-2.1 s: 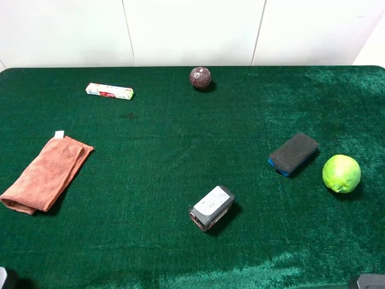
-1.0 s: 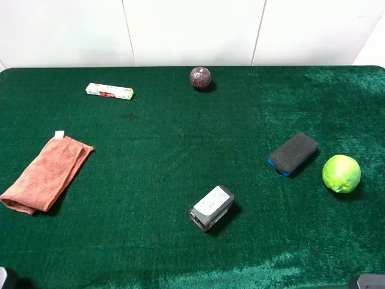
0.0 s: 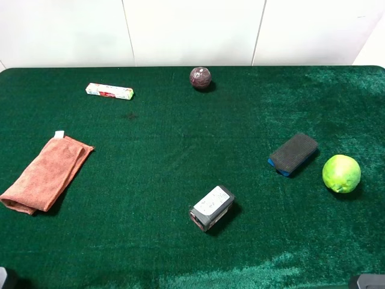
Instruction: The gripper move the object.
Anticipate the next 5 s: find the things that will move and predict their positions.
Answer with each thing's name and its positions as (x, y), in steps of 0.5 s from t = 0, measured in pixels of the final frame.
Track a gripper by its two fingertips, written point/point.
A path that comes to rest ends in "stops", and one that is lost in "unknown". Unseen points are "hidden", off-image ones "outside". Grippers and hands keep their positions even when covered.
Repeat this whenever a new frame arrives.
black robot gripper: outside outside (3, 129)/(7, 132) (53, 140)/(57, 142) (119, 154)/(123, 156) (174, 172)/(181, 177) (195, 188)/(216, 206) (204, 196)/(231, 219) (202, 195)/(228, 218) (206, 199)/(225, 217) (212, 199)/(229, 215)

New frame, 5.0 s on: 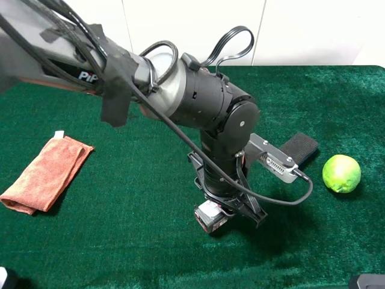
small black box with white label: (217, 209) (214, 209) (214, 197) (216, 176) (236, 145) (243, 128) (221, 105) (236, 104) (257, 104) (265, 111) (263, 122)
black robot gripper: (212, 199)/(229, 215) (209, 200)/(227, 215) (210, 189)/(228, 205) (212, 171)/(231, 189) (232, 140)/(253, 157) (240, 124)/(261, 140) (218, 99)/(238, 114) (233, 98)/(251, 111) (254, 98)/(270, 110) (261, 106)/(276, 117) (259, 116)/(274, 127)

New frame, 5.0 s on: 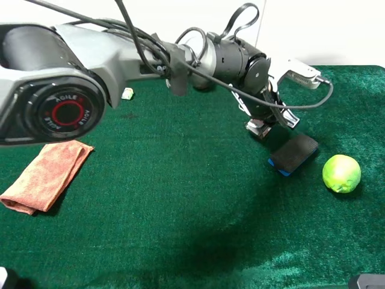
black robot gripper: (259, 116)/(274, 127) (256, 115)/(276, 129) (253, 114)/(277, 131) (250, 109)/(278, 128) (238, 86)/(277, 110) (210, 65)/(256, 95) (177, 57)/(229, 91) (143, 49)/(202, 87) outside outside outside

